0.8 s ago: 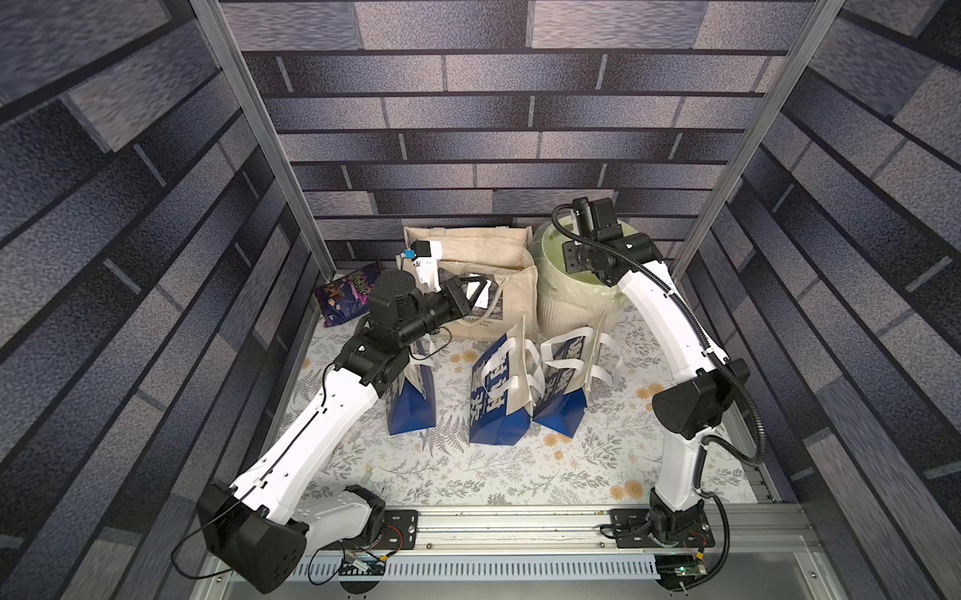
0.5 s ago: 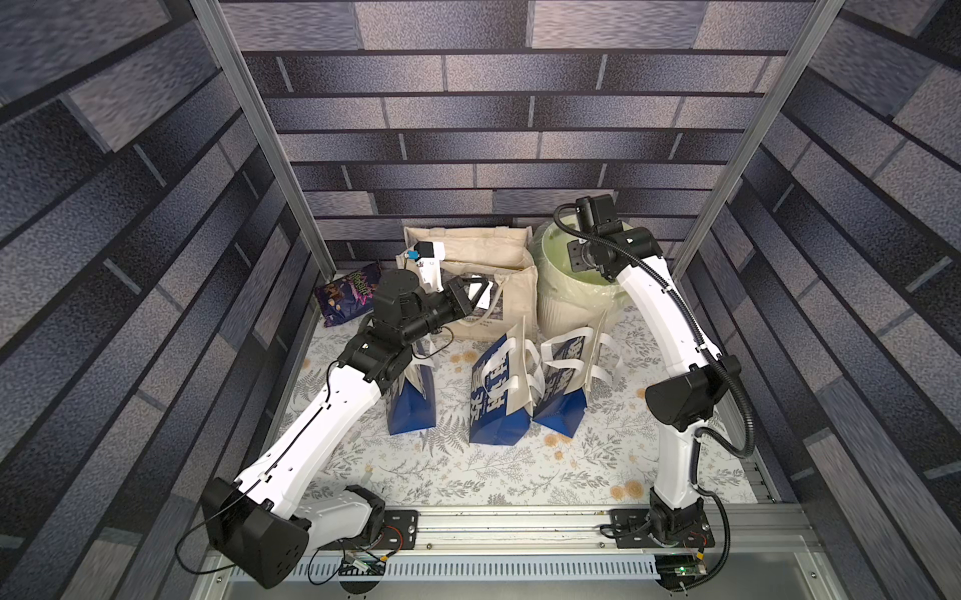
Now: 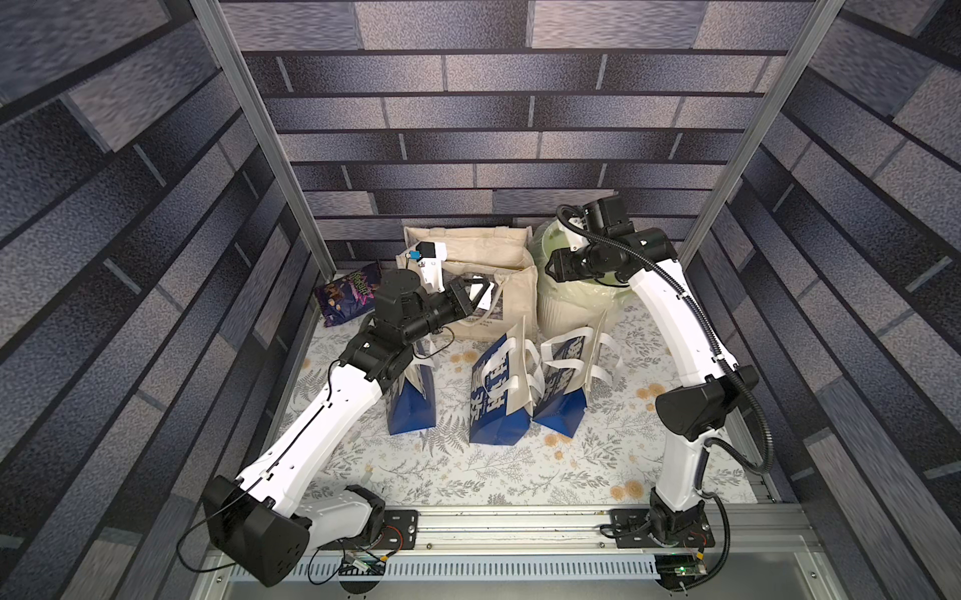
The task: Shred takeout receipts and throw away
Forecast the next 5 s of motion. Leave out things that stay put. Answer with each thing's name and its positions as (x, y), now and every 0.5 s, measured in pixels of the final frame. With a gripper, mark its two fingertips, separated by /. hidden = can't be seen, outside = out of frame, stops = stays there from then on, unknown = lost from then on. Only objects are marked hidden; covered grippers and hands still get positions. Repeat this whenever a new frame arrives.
white paper receipt: (483, 295) (491, 291) (497, 286) (498, 285) (500, 283) hidden hidden hidden hidden hidden hidden
robot's left gripper: (488, 283)/(488, 283) (494, 277)/(494, 276) (505, 277)/(505, 276) (507, 278)/(508, 278) (486, 283)/(503, 275) (408, 285)/(428, 273) (327, 311)/(352, 293) (316, 394)/(340, 374) (329, 394)/(357, 374) (347, 373)/(379, 360) (361, 361)/(395, 354)
robot's right gripper: (548, 269)/(566, 267) (538, 275)/(549, 275) (502, 294)/(509, 297) (502, 294)/(502, 294) (536, 265)/(536, 265) (574, 261)/(583, 259) (594, 260)/(613, 255) (652, 341)/(681, 343) (613, 359)/(642, 360) (614, 357)/(650, 361) (617, 351)/(653, 356)

